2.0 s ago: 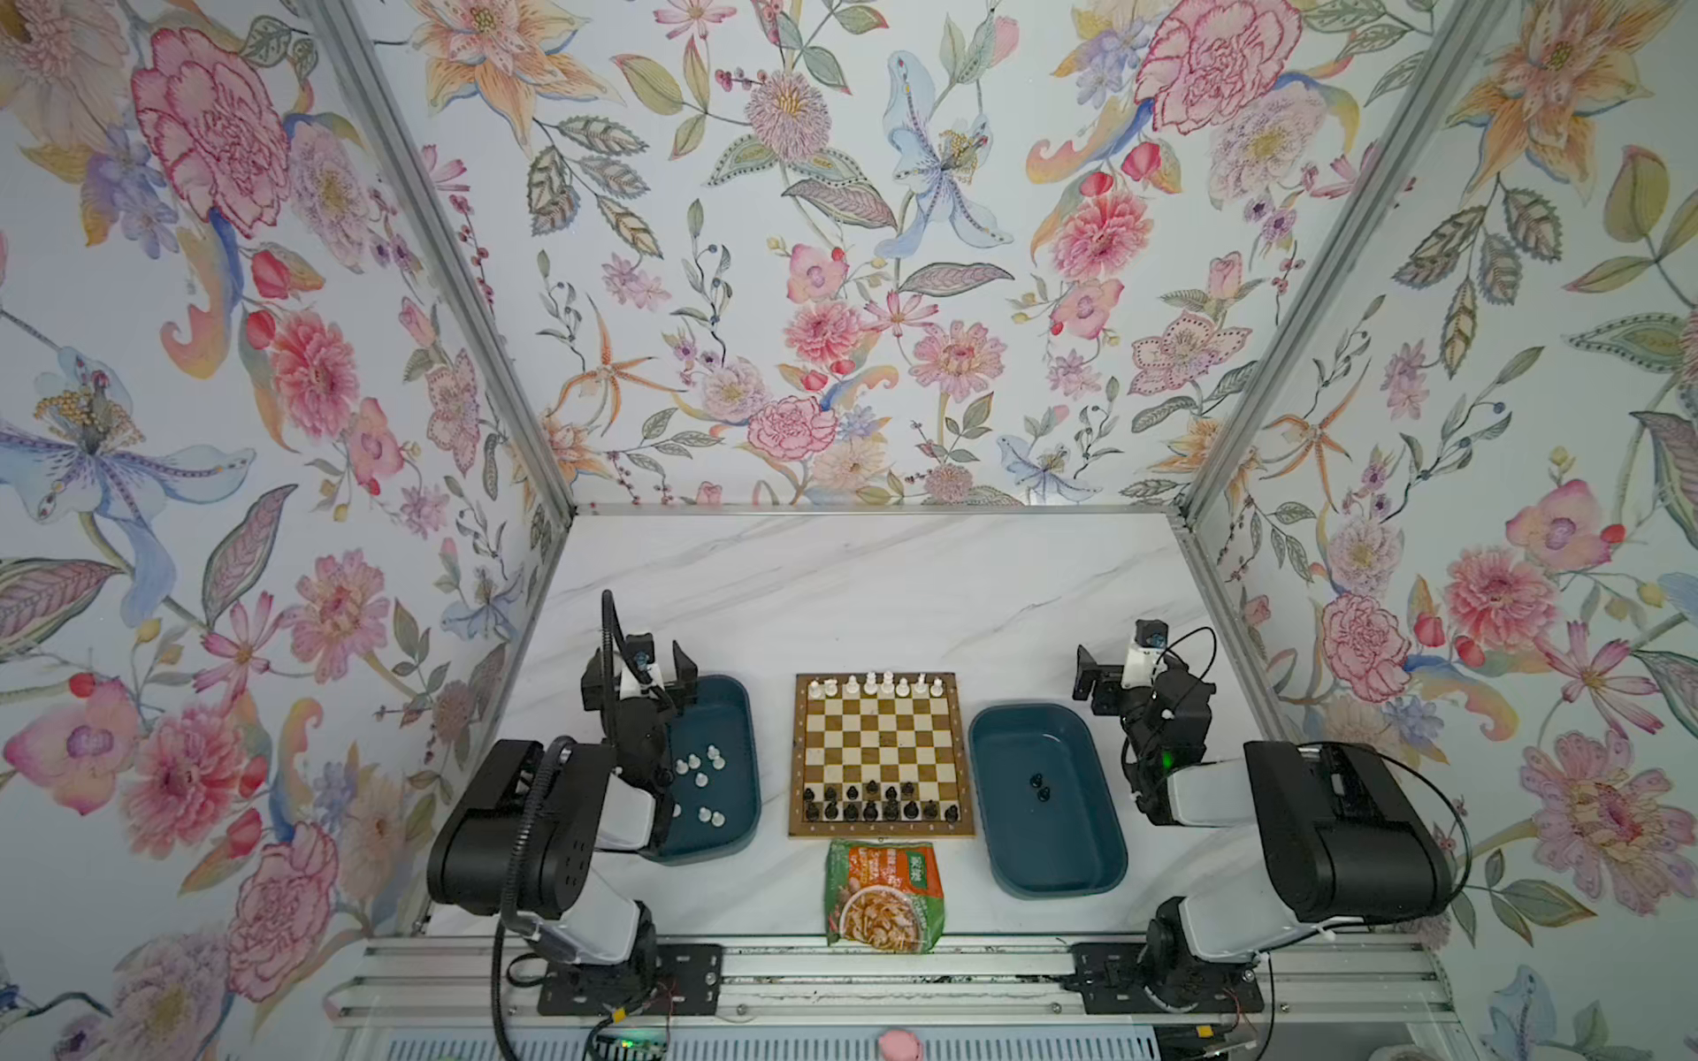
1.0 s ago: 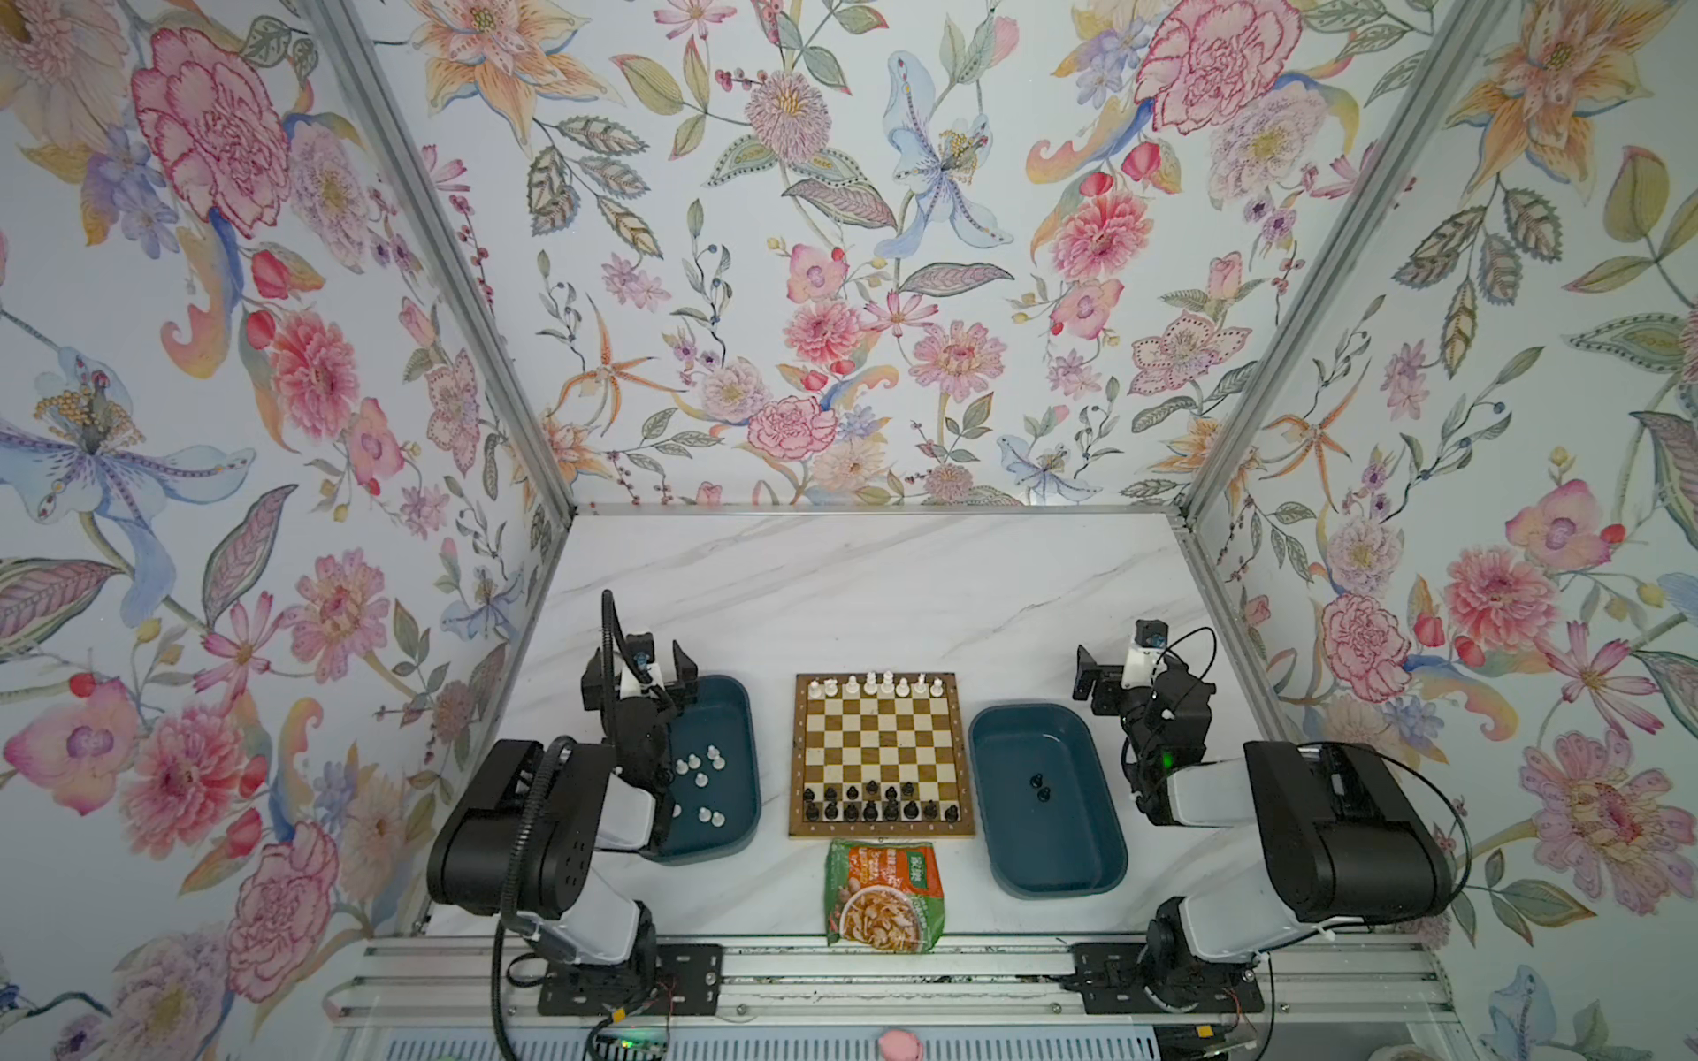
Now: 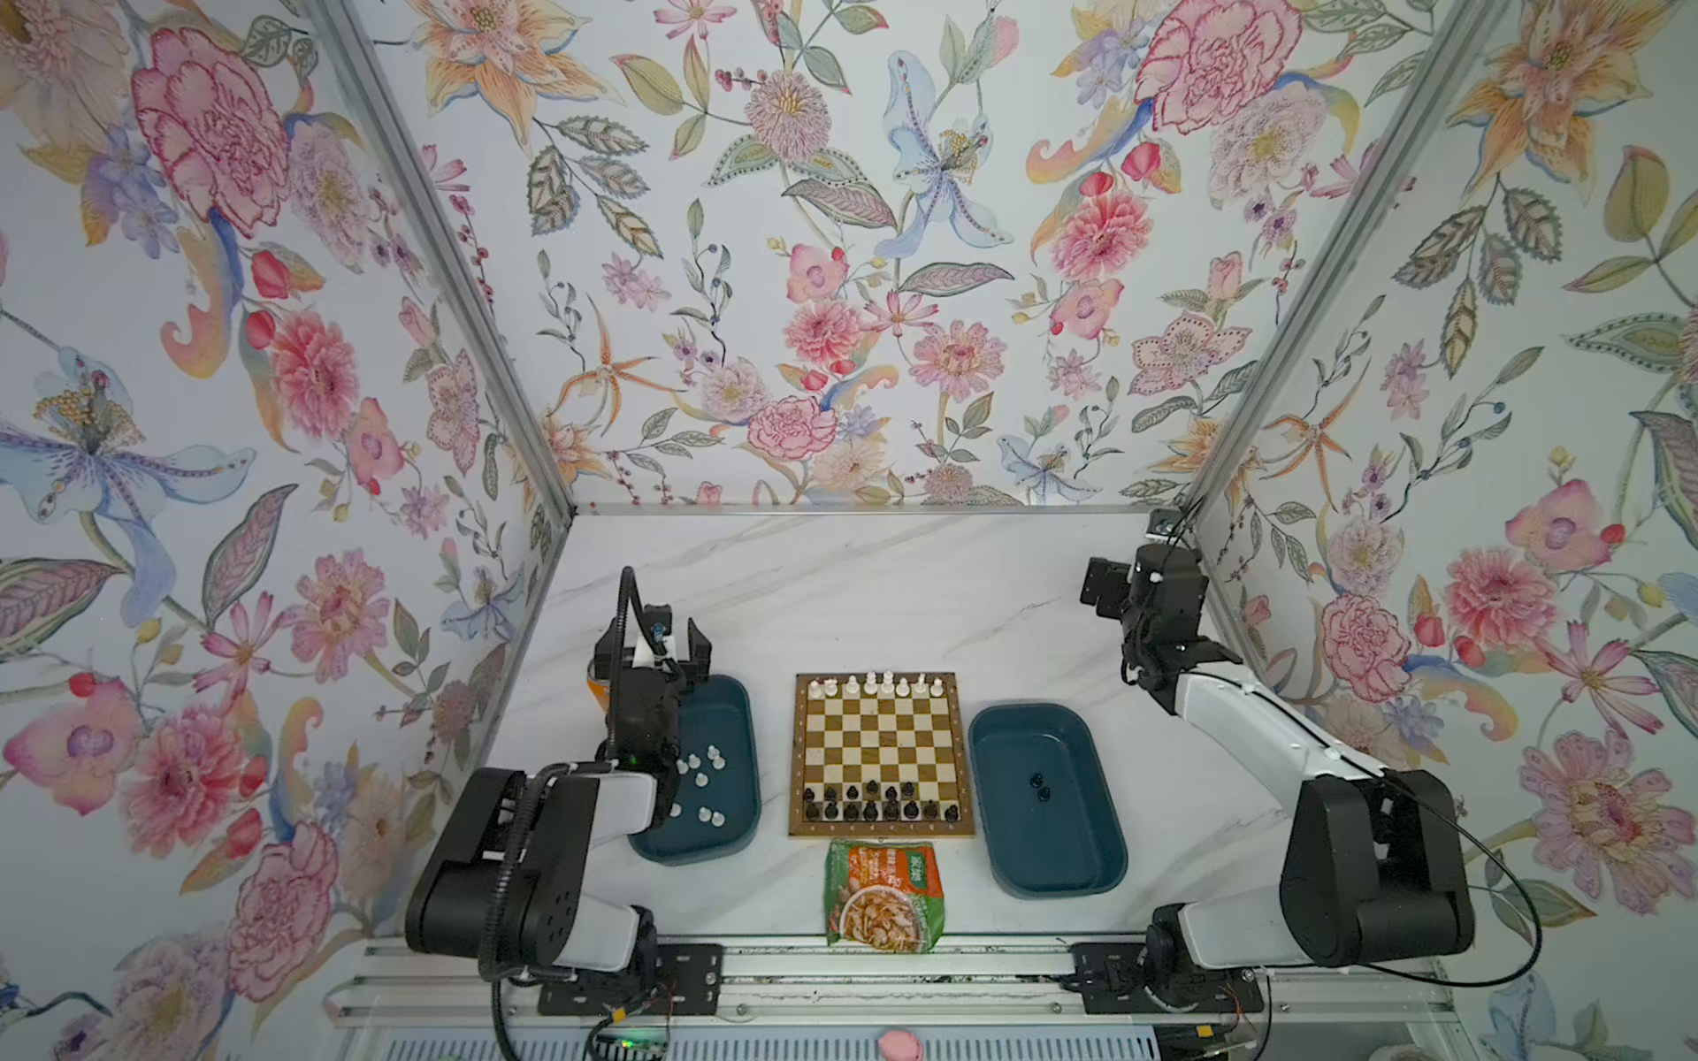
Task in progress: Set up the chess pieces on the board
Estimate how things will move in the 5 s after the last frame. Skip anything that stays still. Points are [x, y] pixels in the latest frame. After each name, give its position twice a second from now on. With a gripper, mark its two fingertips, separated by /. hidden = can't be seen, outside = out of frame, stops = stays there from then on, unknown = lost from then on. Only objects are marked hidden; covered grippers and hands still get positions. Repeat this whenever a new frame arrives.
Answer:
robot's left gripper: [619, 622]/[690, 622] [697, 521]/[770, 537] [777, 525]/[844, 555] [830, 561]/[897, 602] [822, 575]/[893, 611] [809, 581]/[883, 614] [815, 587]/[886, 619] [815, 587]/[886, 620] [808, 589]/[880, 622] [793, 600]/[866, 631] [776, 608]/[851, 638]
robot's right gripper: [1101, 563]/[1173, 575] [1053, 636]/[1125, 634] [1042, 685]/[1085, 690] [1046, 736]/[1074, 744] [1046, 766]/[1066, 773] [1036, 769]/[1054, 774] [1035, 770]/[1051, 774] [1029, 768]/[1049, 773] stops

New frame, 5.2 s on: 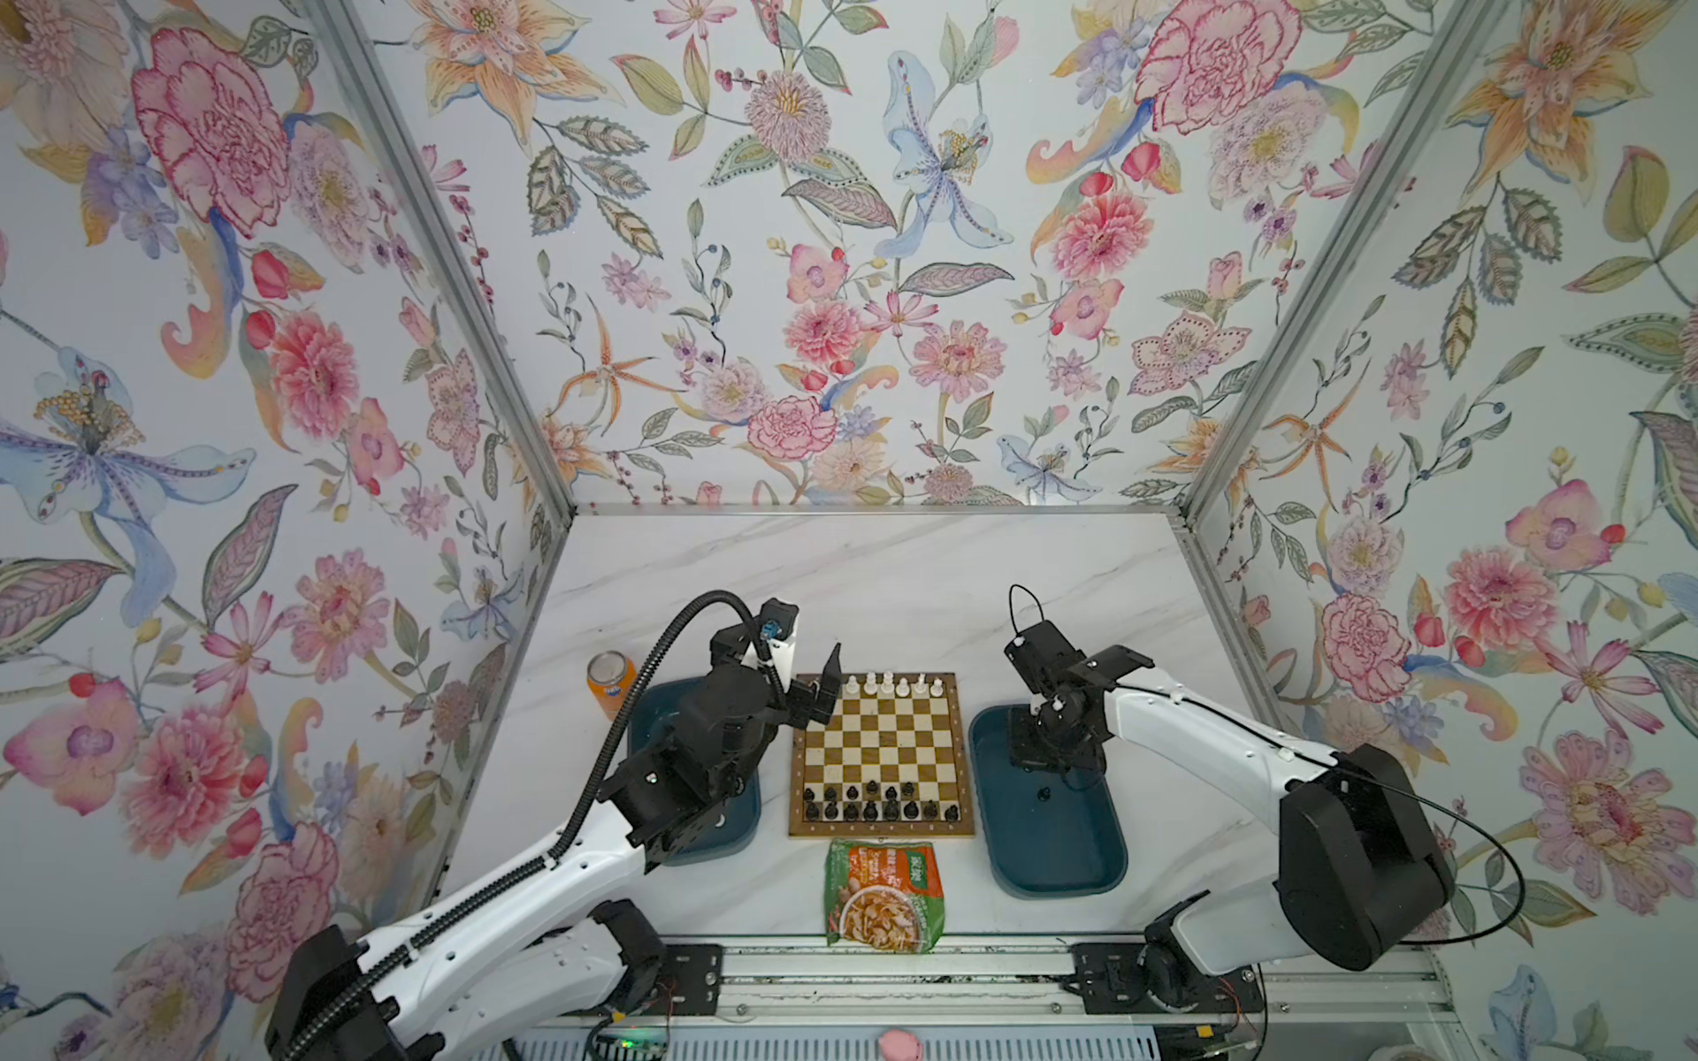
black chess pawn: [1022, 761] hidden hidden hidden [929, 789] stops
robot's left gripper: [764, 620]/[839, 648] [713, 650]/[792, 666] [709, 682]/[785, 697] [709, 686]/[785, 703] [714, 686]/[790, 705] [708, 685]/[784, 701] [711, 676]/[789, 695] [786, 658]/[859, 688] [883, 687]/[949, 733] [879, 679]/[946, 723] [880, 671]/[947, 716]
robot's right gripper: [1027, 763]/[1032, 763] [985, 745]/[990, 744] [939, 772]/[944, 771] [929, 782]/[934, 781] [927, 785]/[933, 785] [919, 788]/[936, 786] [913, 766]/[934, 763] [997, 743]/[1018, 745] [1053, 786]/[1072, 791] [1046, 793]/[1064, 797] [1040, 793]/[1055, 797]

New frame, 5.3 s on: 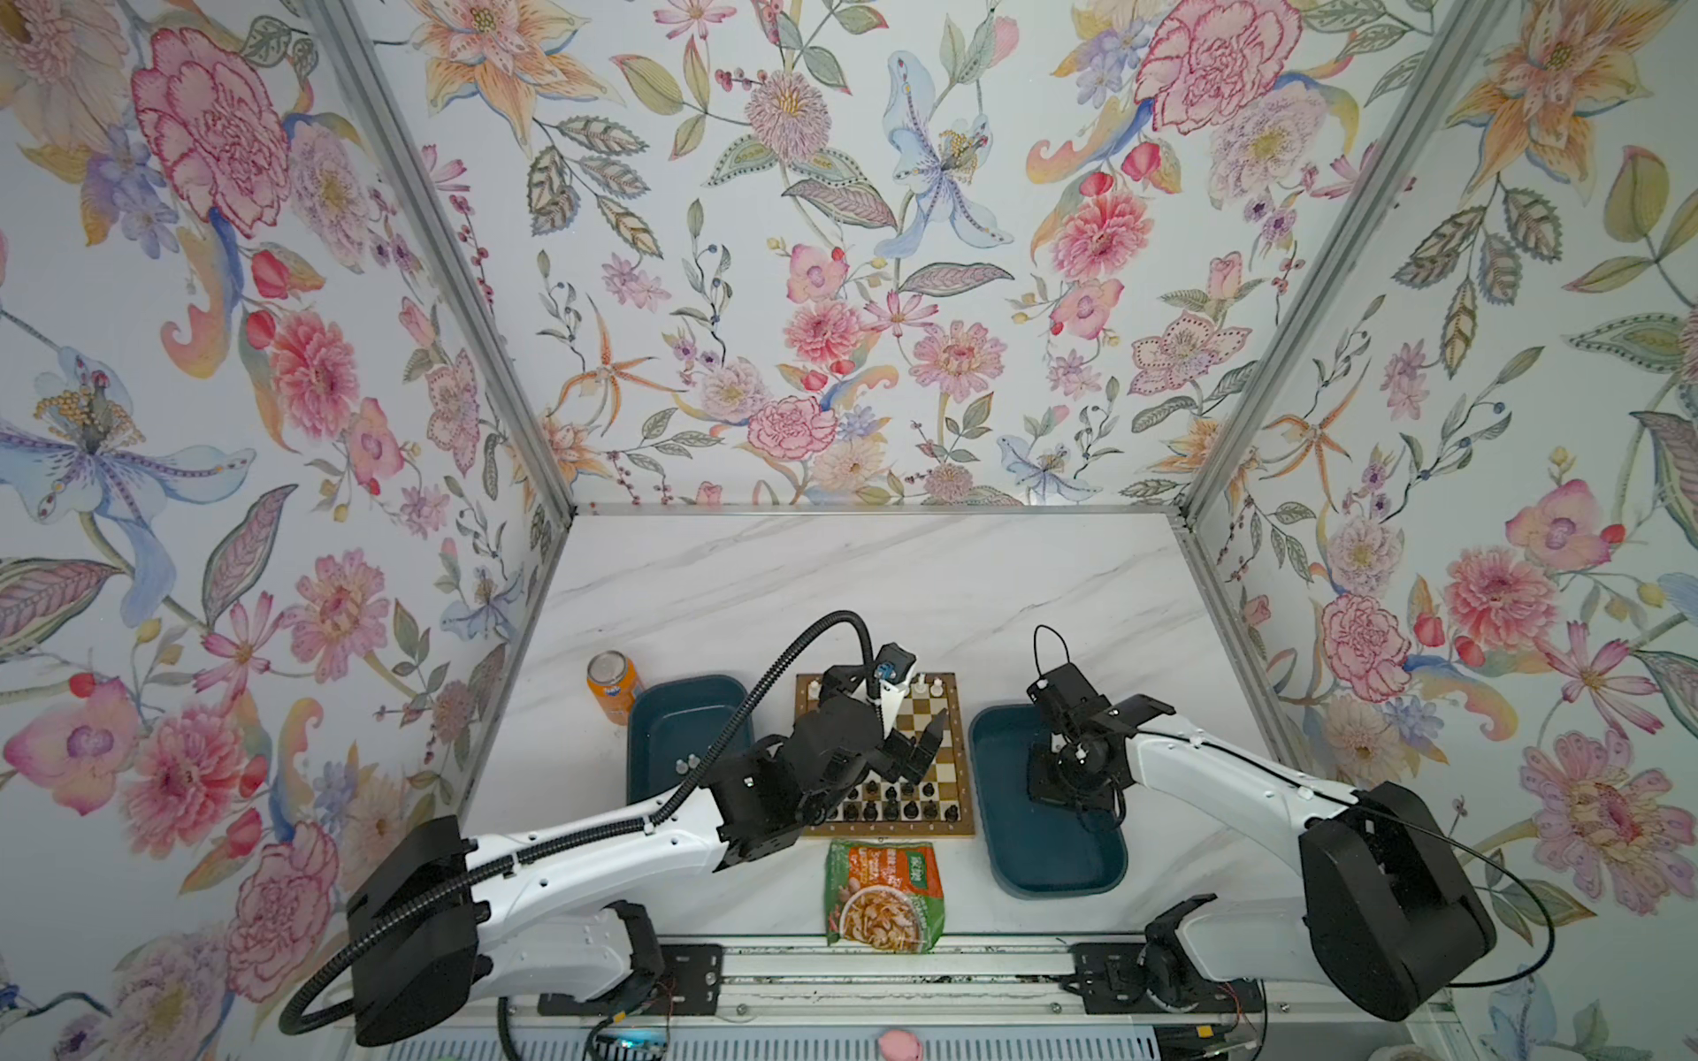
black chess pawn: [1043, 793] [1035, 775] hidden hidden [947, 788] stops
robot's left gripper: [875, 667]/[942, 711] [850, 662]/[920, 701] [779, 677]/[855, 706] [750, 688]/[827, 713] [749, 689]/[826, 715] [745, 687]/[823, 711] [746, 682]/[823, 705] [712, 685]/[786, 696] [676, 733]/[745, 726] [666, 757]/[710, 742] [670, 763]/[714, 745]
robot's right gripper: [1043, 796]/[1051, 798] [1032, 769]/[1038, 770] [971, 755]/[976, 755] [946, 776]/[952, 776] [942, 784]/[948, 784] [942, 792]/[957, 790] [942, 775]/[964, 773] [928, 687]/[976, 683] [897, 667]/[965, 659] [892, 645]/[959, 638] [894, 641]/[960, 635]

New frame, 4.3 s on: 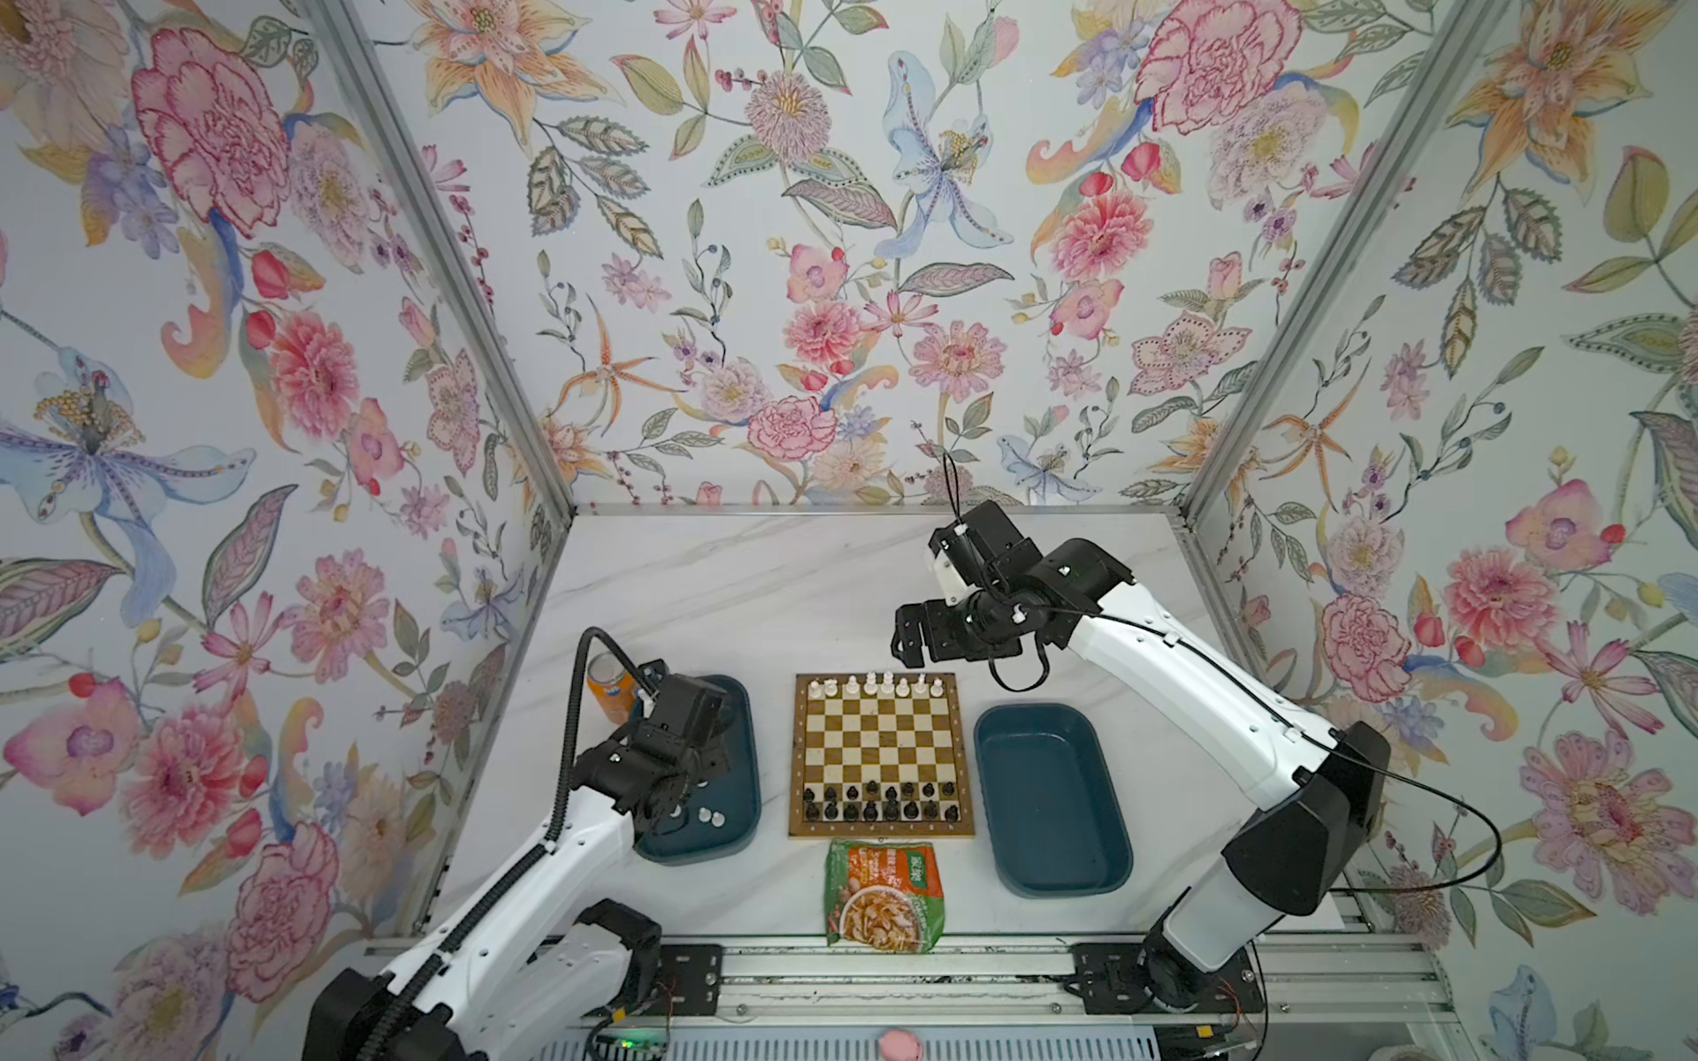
robot's left gripper: [664, 754]/[713, 739] [672, 759]/[712, 743] [658, 787]/[700, 763] [672, 802]/[712, 783] [681, 793]/[715, 778] [685, 821]/[713, 805] [690, 819]/[714, 806] [694, 815]/[711, 806] [696, 814]/[710, 807] [700, 811]/[707, 807] [698, 765]/[704, 763]
robot's right gripper: [894, 650]/[962, 643] [890, 637]/[955, 633] [908, 666]/[974, 657] [884, 626]/[949, 621] [890, 594]/[953, 594] [900, 591]/[962, 590] [913, 600]/[975, 599] [916, 609]/[978, 608] stops

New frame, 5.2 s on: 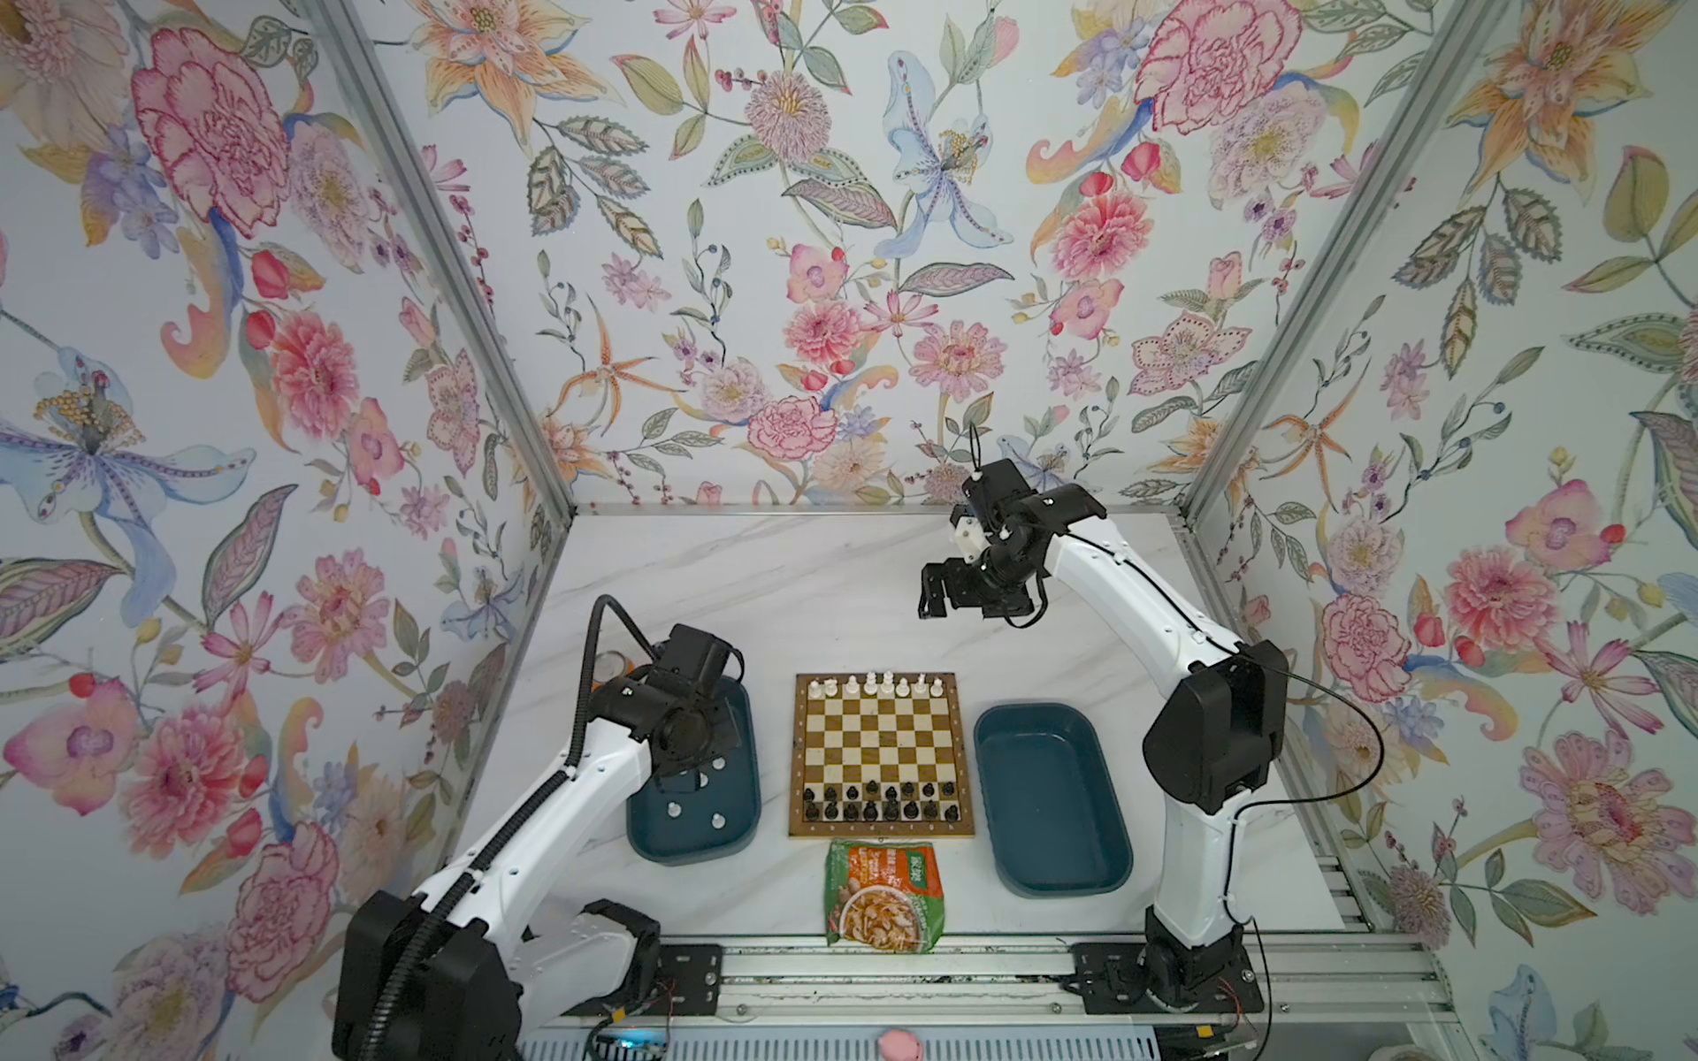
robot's left gripper: [704, 742]/[710, 739] [790, 705]/[796, 703] [818, 705]/[823, 704] [820, 703]/[826, 702] [816, 703]/[822, 702] [809, 705]/[821, 705] [810, 702]/[821, 701] [807, 705]/[820, 705] [805, 706]/[821, 706] [808, 694]/[827, 693] [751, 673]/[775, 669]
robot's right gripper: [921, 614]/[982, 613] [958, 614]/[1023, 615] [985, 620]/[1052, 623] [993, 621]/[1060, 624] [998, 619]/[1064, 623] [997, 619]/[1063, 624] [995, 620]/[1060, 625] [994, 620]/[1059, 626] [995, 621]/[1061, 627] [995, 620]/[1060, 626] [979, 623]/[1043, 627]

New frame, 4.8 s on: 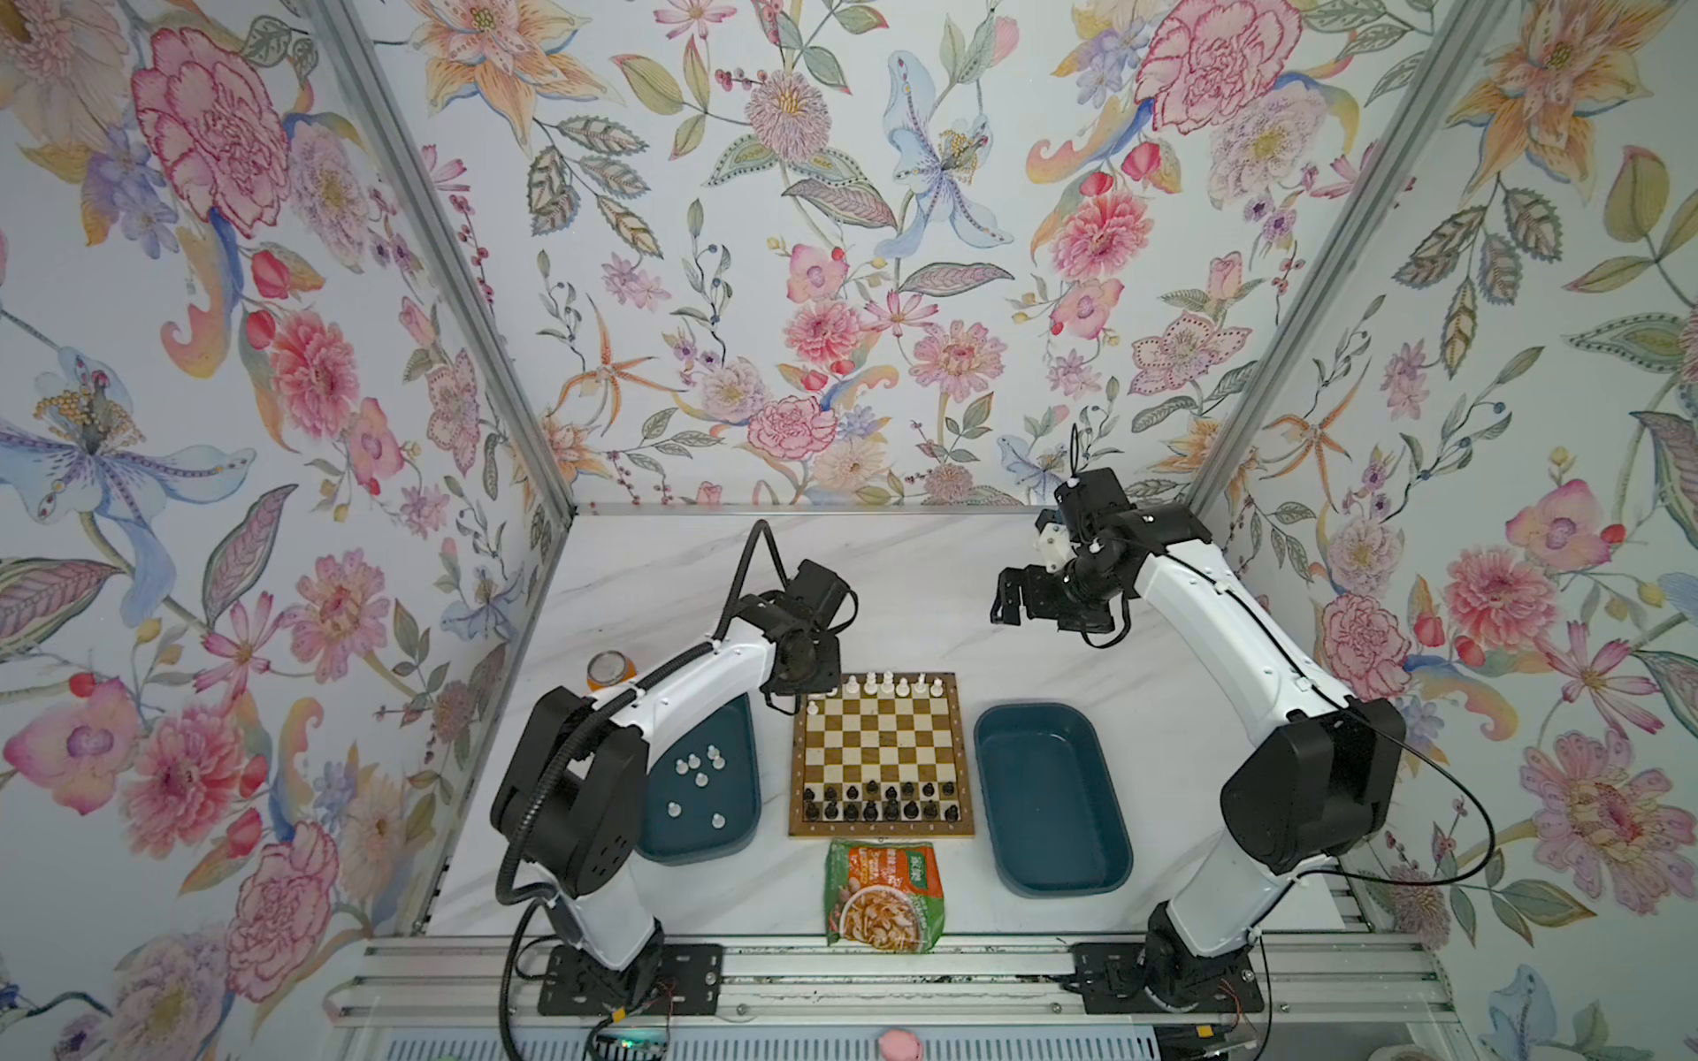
robot's left gripper: [802, 677]/[822, 676] [684, 750]/[709, 742] [662, 817]/[687, 805] [666, 813]/[688, 802] [660, 814]/[679, 803] [661, 813]/[679, 803] [662, 813]/[678, 803] [664, 812]/[673, 806] [667, 792]/[672, 789] [672, 752]/[678, 749] [737, 713]/[742, 712]
robot's right gripper: [992, 618]/[1057, 625] [949, 621]/[1012, 621] [924, 622]/[986, 619] [934, 617]/[996, 615] [942, 618]/[1003, 618] [942, 620]/[1003, 620] [942, 620]/[1003, 620] [941, 620]/[1003, 620] [939, 621]/[1001, 621] [936, 620]/[997, 620] [949, 626]/[1010, 626]

